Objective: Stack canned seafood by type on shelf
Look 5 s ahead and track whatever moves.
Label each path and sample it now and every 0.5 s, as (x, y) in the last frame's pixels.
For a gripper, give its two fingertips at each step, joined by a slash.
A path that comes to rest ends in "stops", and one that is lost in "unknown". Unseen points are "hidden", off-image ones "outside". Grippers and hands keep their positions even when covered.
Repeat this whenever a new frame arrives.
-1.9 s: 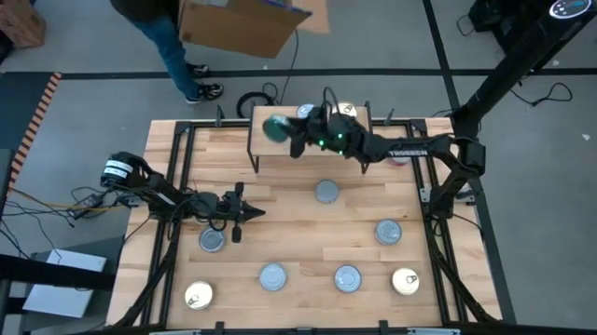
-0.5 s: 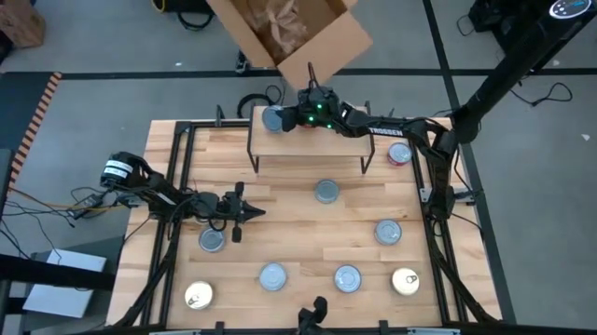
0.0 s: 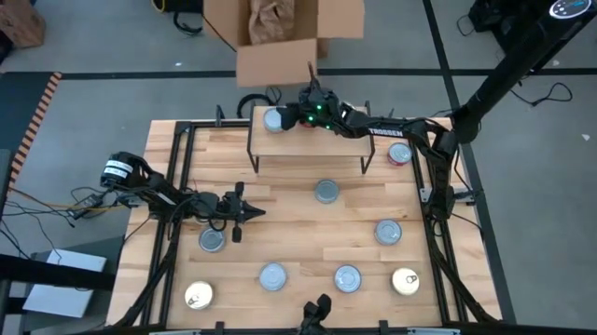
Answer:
robot's left gripper: (265, 213)/(265, 213) (265, 213)/(265, 213) (265, 213)/(265, 213) (265, 213)/(265, 214) (265, 214)/(265, 214) (265, 214)/(265, 215) (268, 215)/(268, 215) (272, 233)/(272, 233) (233, 246)/(233, 246) (215, 276)/(215, 277) (210, 282)/(209, 286)
robot's right gripper: (277, 108)/(286, 104) (269, 112)/(273, 108) (271, 121)/(271, 121) (270, 119)/(271, 119) (266, 114)/(267, 113) (272, 141)/(272, 141) (290, 184)/(290, 184) (304, 208)/(304, 208) (306, 211)/(306, 211) (306, 210)/(306, 209) (305, 201)/(305, 201)

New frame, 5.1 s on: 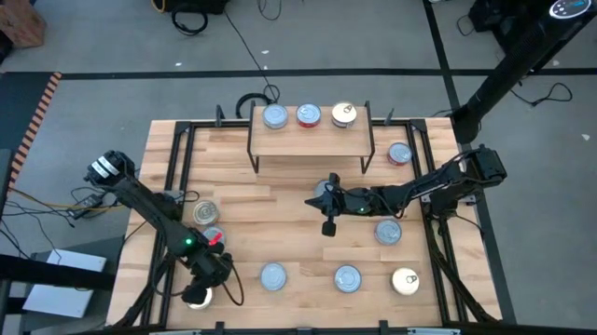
blue can with gold lid: (199, 295) (199, 295) (206, 297) (236, 266) (267, 235) (268, 234) (273, 233) (281, 229) stops
robot's left gripper: (211, 281)/(208, 286) (209, 279)/(207, 284) (211, 281)/(210, 282) (233, 251)/(233, 251) (273, 220)/(273, 220) (266, 229)/(266, 229) (283, 224)/(283, 224) (295, 214)/(295, 214) (291, 212)/(291, 212) (278, 196)/(278, 196) (277, 203)/(277, 203)
robot's right gripper: (305, 201)/(305, 201) (305, 202)/(305, 201) (305, 202)/(305, 201) (305, 202)/(305, 202) (306, 203)/(306, 202) (307, 204)/(307, 204) (307, 204)/(307, 204) (309, 207)/(309, 207) (308, 221)/(308, 220) (291, 236)/(291, 236) (287, 245)/(287, 245)

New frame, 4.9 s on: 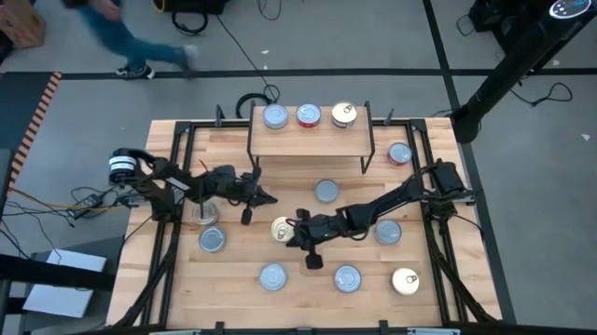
blue can with gold lid: (283, 229) (283, 229) (283, 229) (283, 229) (283, 229) (290, 222) (293, 225) (294, 231) (297, 231) (301, 234) (302, 234)
robot's left gripper: (277, 201)/(277, 201) (281, 204)/(281, 204) (282, 206)/(282, 206) (282, 207)/(282, 207) (281, 212)/(281, 212) (279, 218)/(279, 218) stops
robot's right gripper: (286, 246)/(286, 245) (289, 244)/(289, 243) (290, 240)/(290, 237) (293, 240)/(291, 234) (295, 238)/(293, 232) (294, 233)/(294, 233) (291, 231)/(291, 230) (293, 235)/(293, 235) (295, 229)/(296, 229) (298, 223)/(301, 214) (299, 231)/(305, 215)

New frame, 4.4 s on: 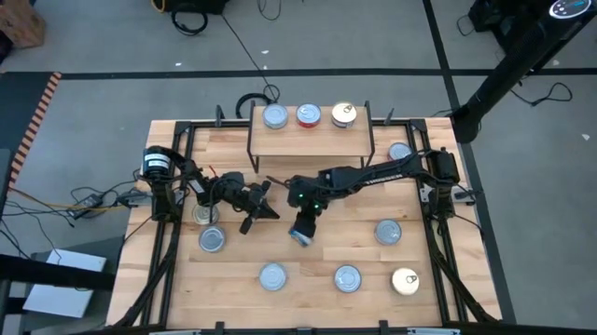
blue can with gold lid: (301, 234) (302, 234) (303, 233) (304, 233) (301, 229) (300, 228) (299, 228) (303, 218) (320, 172) (338, 126) (348, 111)
robot's right gripper: (297, 227)/(299, 220) (298, 225)/(304, 209) (299, 250)/(300, 246) (307, 241)/(307, 240) (323, 226)/(324, 223) (311, 237)/(317, 221) (299, 240)/(308, 217) (300, 234)/(305, 219) (307, 211)/(309, 198) (334, 138)/(335, 129) (352, 114)/(352, 105)

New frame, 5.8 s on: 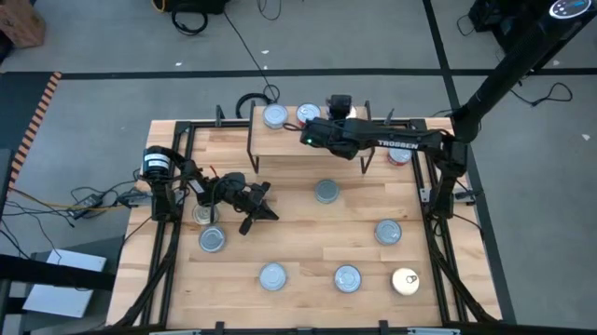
robot's right gripper: (339, 115)/(340, 104) (342, 115)/(342, 105) (341, 120)/(342, 104) (344, 119)/(346, 102) (344, 123)/(349, 106) (349, 124)/(355, 107) (341, 128)/(347, 111) (345, 158)/(347, 149) (331, 191)/(331, 190) (331, 233)/(331, 232) (336, 265)/(336, 265)

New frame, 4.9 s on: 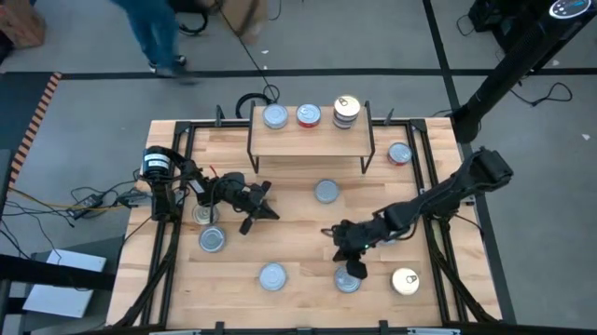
can with silver pull-tab lid: (388, 232) (388, 232) (388, 232) (367, 232) (359, 231) (338, 232) (326, 233) (325, 233) (324, 233) (322, 232) (319, 230)
robot's right gripper: (334, 262)/(334, 262) (362, 245)/(362, 244) (384, 227)/(384, 227) (353, 231)/(353, 230) (371, 223)/(371, 223) (355, 234)/(355, 234) (346, 237)/(346, 237) (321, 238)/(321, 238) (321, 251)/(322, 246) (320, 249)/(321, 244) (320, 243)/(320, 242)

